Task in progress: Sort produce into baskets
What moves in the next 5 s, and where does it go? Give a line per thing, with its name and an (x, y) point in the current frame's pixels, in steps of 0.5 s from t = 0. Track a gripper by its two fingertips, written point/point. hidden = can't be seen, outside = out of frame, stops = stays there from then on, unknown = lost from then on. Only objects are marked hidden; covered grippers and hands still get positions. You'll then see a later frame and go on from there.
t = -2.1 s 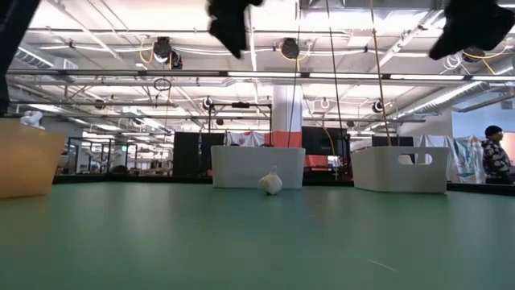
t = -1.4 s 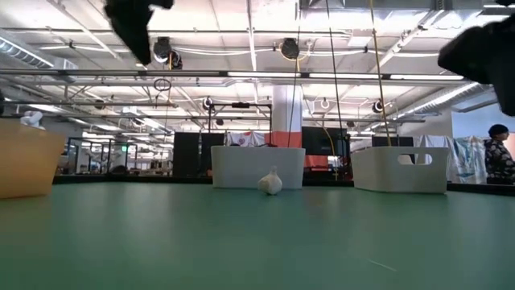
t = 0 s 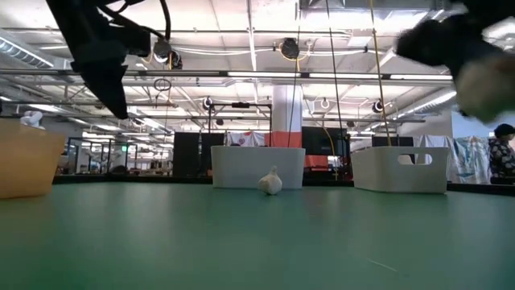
white garlic bulb: (270, 183) (270, 183) (270, 183) (270, 183) (270, 183) (270, 183) (270, 183) (270, 183) (270, 183) (287, 152) (320, 126)
pale green vegetable: (490, 88) (360, 83) (367, 116) (381, 147) hidden hidden hidden hidden hidden hidden hidden
robot's left gripper: (122, 119)/(125, 119) (132, 116)/(136, 114) (134, 115)/(139, 113) (134, 115)/(139, 113) (133, 116)/(138, 113) (134, 115)/(138, 113) (134, 115)/(139, 113) (141, 118)/(146, 116) (143, 117)/(147, 116) (143, 117)/(147, 116) (146, 116)/(151, 114)
robot's right gripper: outside/(473, 123) (366, 90)/(348, 94) (358, 128)/(353, 128) (382, 151)/(384, 150) (387, 151)/(391, 150) (375, 140)/(381, 142) (308, 121)/(311, 126) (265, 160)/(275, 164) (260, 196)/(270, 194) (272, 170)/(275, 171) (319, 116)/(321, 116)

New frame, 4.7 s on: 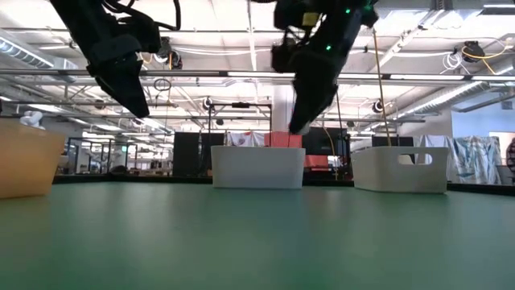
white garlic bulb: (300, 126) (338, 127) (369, 127) hidden hidden hidden hidden hidden hidden hidden hidden
robot's left gripper: (143, 117)/(148, 115) (147, 116)/(151, 113) (150, 114)/(154, 112) (156, 111)/(159, 109) (163, 79)/(165, 71) (157, 27)/(155, 9) (156, 27)/(153, 10) (154, 76)/(155, 66) (142, 81)/(144, 70) (129, 79)/(131, 65) (130, 100)/(132, 87)
robot's right gripper: (290, 136)/(292, 138) (342, 116)/(344, 116) (372, 141)/(375, 140) (387, 154)/(392, 151) (361, 123)/(369, 127) (339, 77)/(343, 84) (369, 58)/(369, 73) (365, 64)/(361, 81) (361, 91)/(361, 92) (374, 94)/(374, 94) (381, 115)/(381, 115)

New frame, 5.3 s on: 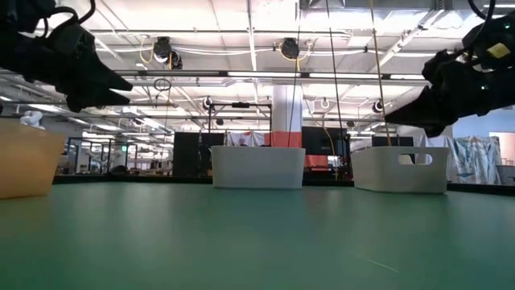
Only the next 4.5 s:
robot's left gripper: (129, 101)/(131, 88) (130, 117)/(132, 105) stops

